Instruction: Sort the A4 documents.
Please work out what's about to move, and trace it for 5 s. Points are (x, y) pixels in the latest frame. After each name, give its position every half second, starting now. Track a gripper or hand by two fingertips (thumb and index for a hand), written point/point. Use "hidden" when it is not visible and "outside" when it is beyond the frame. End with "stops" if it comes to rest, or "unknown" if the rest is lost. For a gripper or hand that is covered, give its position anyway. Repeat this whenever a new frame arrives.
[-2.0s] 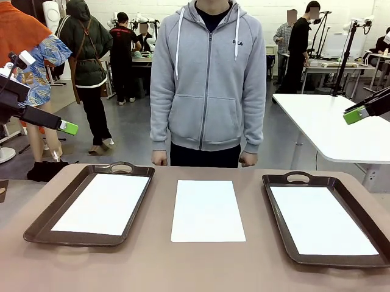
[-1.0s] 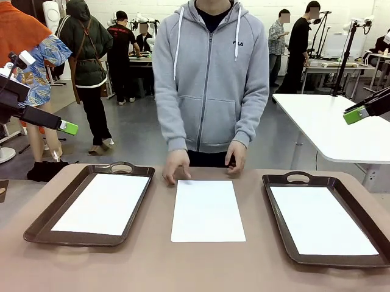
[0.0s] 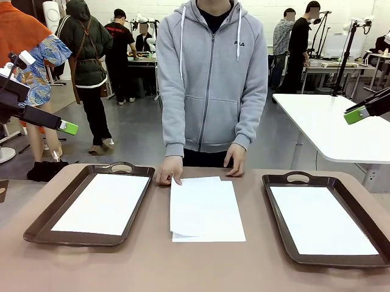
white A4 sheet: (199, 206) (195, 193) (208, 128) (210, 122) (210, 123) (209, 124) (209, 123) (210, 121) (210, 119) (204, 117) (198, 115)
hand on the left: (180, 184)/(169, 184) (180, 164)/(171, 164) (185, 123)/(180, 128) (191, 118)/(185, 124) (188, 119)/(183, 125) (185, 120)/(181, 126) (182, 120)/(182, 126) (181, 119)/(186, 125) (181, 117)/(187, 124) (179, 116)/(186, 124) (178, 114)/(186, 123)
hand on the right: (225, 166)/(228, 175) (230, 164)/(229, 178) (232, 120)/(236, 128) (235, 120)/(239, 127) (233, 120)/(238, 127) (232, 120)/(236, 127) (230, 119)/(234, 126) (230, 118)/(232, 125) (241, 125)/(246, 133) (267, 143)/(277, 153) (293, 161)/(308, 173)

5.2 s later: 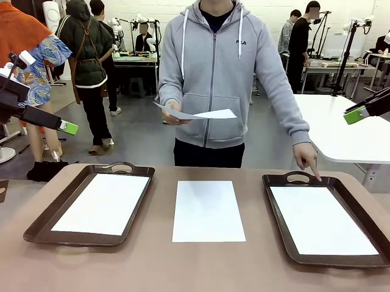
white A4 sheet: (196, 114) (196, 117) (200, 122) (199, 124) (199, 126) (200, 126) stops
hand on the left: (178, 114)/(185, 122) (179, 117)/(178, 122) (179, 119)/(174, 122) (178, 120)/(172, 123) stops
hand on the right: (303, 169)/(321, 181) (304, 169)/(321, 181) (303, 167)/(320, 178) (300, 165)/(317, 176) stops
robot's right gripper: (348, 115)/(345, 120) (348, 115)/(345, 120) (348, 115)/(345, 120) (348, 115)/(345, 120) (348, 115)/(345, 120) (348, 115)/(345, 120) (347, 115)/(344, 120) (332, 113)/(330, 114) (294, 109)/(300, 92) (270, 117)/(273, 94) (256, 133)/(254, 110)

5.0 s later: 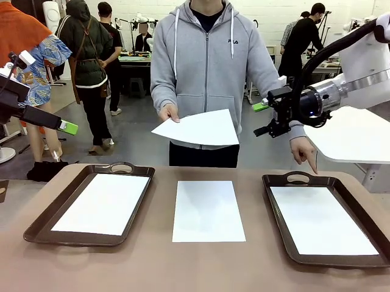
white A4 sheet: (200, 128) (199, 128) (200, 127) (200, 128) (200, 128) (200, 129) (200, 130) (199, 133) (200, 138) (206, 143) (217, 144)
hand on the left: (178, 122)/(171, 125) (177, 121)/(170, 124) (177, 120)/(171, 123) (177, 120)/(171, 123) (178, 121)/(171, 124) (178, 122)/(171, 125) (178, 122)/(171, 125) (176, 122)/(170, 126) (174, 125)/(170, 131) (174, 134)/(172, 140) (170, 163)/(166, 165)
robot's right gripper: (256, 133)/(254, 110) (241, 135)/(238, 111) (228, 139)/(225, 115) (224, 138)/(221, 113) (220, 134)/(218, 116) (218, 131)/(217, 123) (218, 128)/(218, 127) stops

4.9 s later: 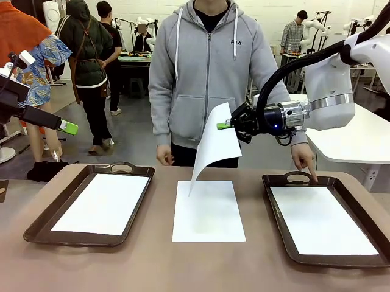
white A4 sheet: (213, 142) (234, 152) (256, 162) (277, 171) (296, 180) (315, 188) (315, 190) (310, 191) (313, 207) (314, 212) (318, 217)
hand on the right: (300, 170)/(317, 181) (301, 169)/(317, 180) (301, 168)/(318, 178) (301, 166)/(318, 177) (302, 165)/(319, 175) (302, 163)/(320, 173) stops
robot's right gripper: (218, 128)/(218, 127) (220, 127)/(220, 127) (252, 124)/(252, 124) (284, 152)/(284, 152) (318, 162)/(318, 162) (322, 168)/(322, 168) (319, 167)/(319, 167) (315, 172)/(315, 172) (321, 193)/(321, 193) (323, 202)/(323, 202) (328, 210)/(327, 210)

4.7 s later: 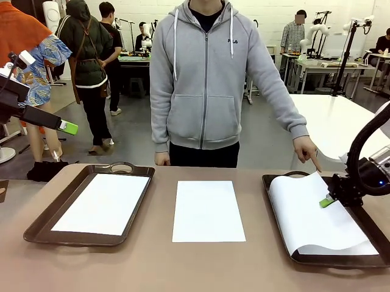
white A4 sheet: (314, 215) (321, 219) (323, 220) (323, 219) (323, 220) stops
hand on the right: (303, 162)/(321, 172) (303, 162)/(322, 172) (303, 162)/(322, 172) (303, 162)/(321, 172) (304, 162)/(322, 172) (304, 162)/(321, 172) (304, 162)/(322, 171) (304, 162)/(321, 171) (263, 158)/(272, 163) (239, 157)/(243, 161) (236, 159)/(239, 163)
robot's right gripper: (322, 205)/(322, 205) (333, 210)/(333, 209) (333, 208)/(333, 208) (334, 208)/(333, 208) (340, 209)/(330, 203) (349, 211)/(331, 201) (366, 209)/(341, 197) (366, 210)/(342, 198) (367, 210)/(342, 198) (367, 210)/(342, 198) (365, 206)/(340, 195)

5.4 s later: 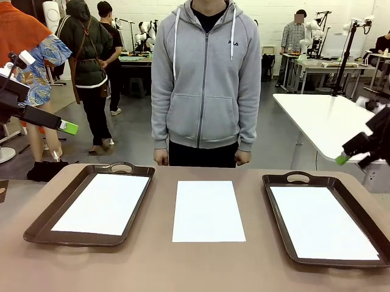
white A4 sheet: (207, 211) (207, 211) (207, 211) (207, 211) (207, 211) (207, 211) (207, 211) (205, 209) (199, 206) (207, 171) (216, 137)
hand on the left: (166, 164)/(161, 164) (167, 164)/(162, 164) (167, 164)/(162, 164) (168, 165)/(162, 165) (169, 164)/(163, 164) (177, 157)/(171, 158) (190, 178)/(170, 183) (189, 183)/(171, 187) (177, 179)/(169, 179) (183, 155)/(180, 157) (190, 132)/(191, 137)
hand on the right: (235, 160)/(238, 164) (236, 160)/(239, 165) (238, 162)/(241, 166) (239, 163)/(242, 167) (238, 163)/(241, 167) (239, 162)/(243, 167) (239, 162)/(244, 167) (241, 161)/(246, 165) (237, 162)/(242, 165) (234, 149)/(239, 153) (233, 135)/(238, 141)
robot's right gripper: (359, 167)/(338, 162) (345, 137)/(339, 142) (351, 129)/(353, 132) (353, 131)/(357, 133) stops

